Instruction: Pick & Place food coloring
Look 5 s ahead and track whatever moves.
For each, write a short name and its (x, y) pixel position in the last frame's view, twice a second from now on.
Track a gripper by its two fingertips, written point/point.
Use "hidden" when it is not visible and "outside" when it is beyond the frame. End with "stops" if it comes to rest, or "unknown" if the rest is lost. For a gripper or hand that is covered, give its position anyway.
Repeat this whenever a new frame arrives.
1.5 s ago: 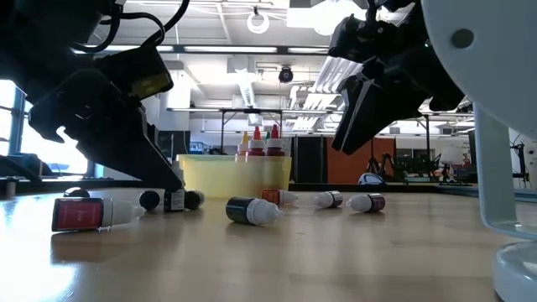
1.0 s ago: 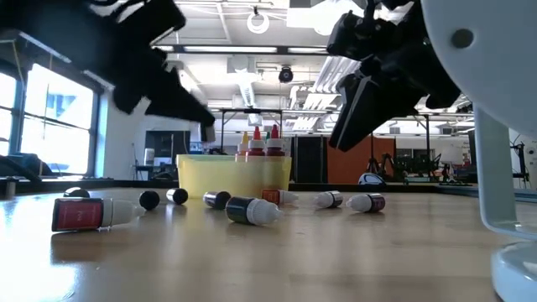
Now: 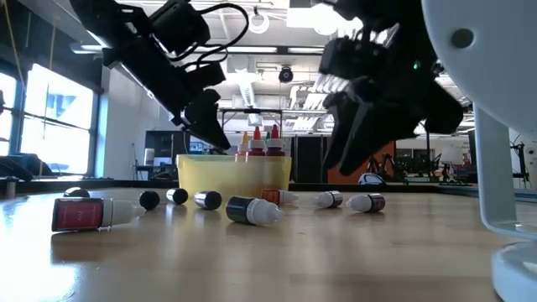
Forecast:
purple food coloring bottle: (329, 200) (305, 172) (282, 144) (260, 124) (250, 138) (243, 146) hidden hidden hidden hidden hidden
dark red food coloring bottle: (76, 198) (76, 198) (76, 198) (76, 198) (76, 198) (76, 198) (75, 198) (72, 198) (69, 198) (118, 158) (207, 105)
robot's left gripper: (222, 144)/(228, 146) (222, 144)/(229, 146) (223, 146)/(229, 147) (224, 83)/(230, 77) (218, 56)/(221, 46) (213, 63)/(214, 51) (129, 95)/(107, 81) (83, 164)/(49, 164) (85, 200)/(54, 209) (112, 180)/(105, 183) (220, 91)/(221, 94)
robot's right gripper: (338, 174)/(324, 167) (332, 213)/(320, 204) (321, 204)/(317, 202) (254, 113)/(256, 111) (227, 134)/(229, 130) (223, 133)/(226, 123) (229, 96)/(231, 88) (231, 95)/(233, 89) (231, 97)/(233, 91) (277, 105)/(275, 95) (354, 105)/(354, 95)

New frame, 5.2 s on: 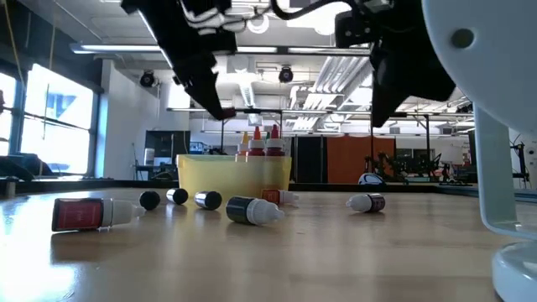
dark red food coloring bottle: (221, 114) (221, 150) (227, 159) hidden hidden hidden hidden hidden hidden hidden hidden
robot's left gripper: (221, 117)/(222, 118) (220, 153)/(222, 155) (225, 147)/(229, 149) (224, 65)/(227, 59) (179, 62)/(182, 58) (166, 72)/(170, 67) (165, 72)/(169, 67) (168, 71)/(172, 65) stops
robot's right gripper: (376, 124)/(374, 113) (411, 142)/(406, 131) (457, 154)/(447, 144) (489, 138)/(477, 127) (533, 164)/(511, 153) outside outside outside outside outside outside

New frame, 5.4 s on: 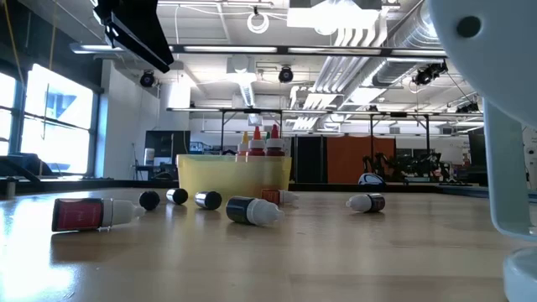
black food coloring bottle: (149, 200) (149, 200) (149, 200) (149, 200) (149, 200) (149, 200) (203, 202) (258, 205) (273, 206) stops
robot's left gripper: (169, 70)/(173, 63) (170, 70)/(174, 63) (170, 69)/(175, 62) (170, 71)/(174, 65) (164, 84)/(166, 78) (145, 159)/(140, 162) (173, 200)/(151, 210) (193, 186)/(178, 194) (214, 169)/(209, 174) (212, 202)/(211, 212) (218, 203)/(218, 207)
robot's right gripper: outside outside (287, 73)/(289, 76) (220, 115)/(224, 115) (212, 133)/(220, 128) (262, 21)/(266, 25) (309, 6)/(309, 15) (333, 48)/(330, 56) (318, 57)/(313, 64) (316, 53)/(312, 61) (316, 52)/(312, 61)

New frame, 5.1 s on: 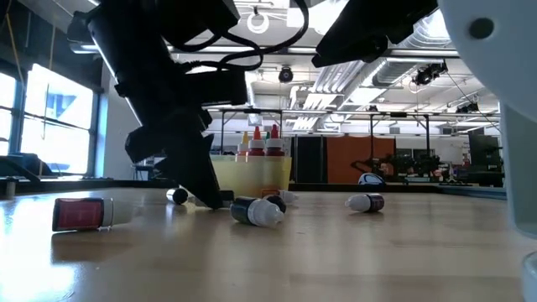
black food coloring bottle: (212, 199) (218, 166) (216, 161) (221, 163) hidden hidden hidden hidden hidden hidden hidden
red food coloring bottle: (96, 214) (96, 214) (96, 214) (96, 214) (96, 214) (96, 214) (96, 214) (94, 213) (91, 211) (96, 210) (131, 197)
robot's left gripper: (219, 201)/(220, 205) (217, 124)/(218, 130) (214, 156)/(216, 161) (220, 156)/(224, 165) (210, 90)/(215, 92) (179, 45)/(178, 24) (140, 142)/(134, 120) (121, 220)/(104, 219) (130, 221)/(116, 219) (125, 224)/(82, 238) (136, 216)/(120, 225)
robot's right gripper: (316, 52)/(312, 62) (316, 52)/(312, 62) (316, 53)/(312, 62) (316, 53)/(312, 62) (317, 54)/(313, 63) (320, 66)/(316, 74) (314, 64)/(311, 73) stops

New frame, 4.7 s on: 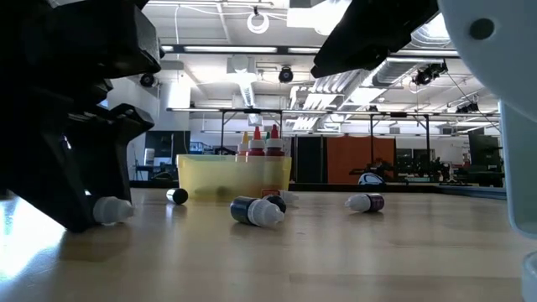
red food coloring bottle: (98, 210) (159, 186) (206, 156) (222, 158) hidden hidden hidden hidden hidden hidden hidden
orange food coloring bottle: (279, 198) (279, 198) (279, 198) (279, 198) (279, 198) (279, 198) (278, 197) (269, 194) (207, 102) (234, 133) (231, 135)
yellow plastic tub: (234, 176) (234, 176) (234, 176) (246, 176) (246, 176) (246, 176) (245, 176) (242, 176) stops
robot's left gripper: (124, 224)/(87, 237) (172, 189)/(167, 196) (220, 136)/(223, 143) (236, 144)/(239, 152) (245, 89)/(248, 98) (164, 54)/(162, 61) (142, 86)/(143, 88) (146, 112)/(146, 110) (148, 110)/(149, 108) (154, 105)/(157, 100) (154, 105)/(157, 100)
robot's right gripper: (313, 64)/(311, 73) (313, 64)/(311, 73) (314, 65)/(311, 73) (315, 66)/(312, 74) (313, 68)/(311, 75) (273, 138)/(277, 139) (277, 196)/(280, 193) (271, 200)/(272, 198) (206, 104)/(210, 106) (232, 131)/(235, 130) (230, 135)/(232, 134)

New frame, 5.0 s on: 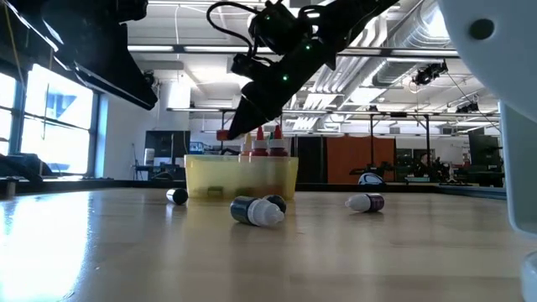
black food coloring bottle: (177, 196) (177, 196) (177, 196) (178, 196) (182, 191) (200, 168) (218, 145) hidden hidden hidden hidden
robot's left gripper: (154, 105)/(157, 100) (153, 108)/(154, 104) (160, 148)/(150, 155) (182, 165)/(170, 168) (176, 200)/(162, 206) (173, 198)/(169, 200) (228, 133)/(228, 138) (218, 144)/(218, 151) (217, 107)/(216, 111) (203, 93)/(202, 95) (208, 90)/(208, 92)
robot's right gripper: (230, 135)/(232, 134) (223, 130)/(229, 128) (259, 61)/(256, 65) (335, 22)/(326, 36) (337, 28)/(328, 41) (337, 27)/(329, 42) (334, 29)/(327, 42) (331, 33)/(325, 44) (343, 108)/(330, 113) (380, 182)/(358, 178) (379, 177)/(358, 174)

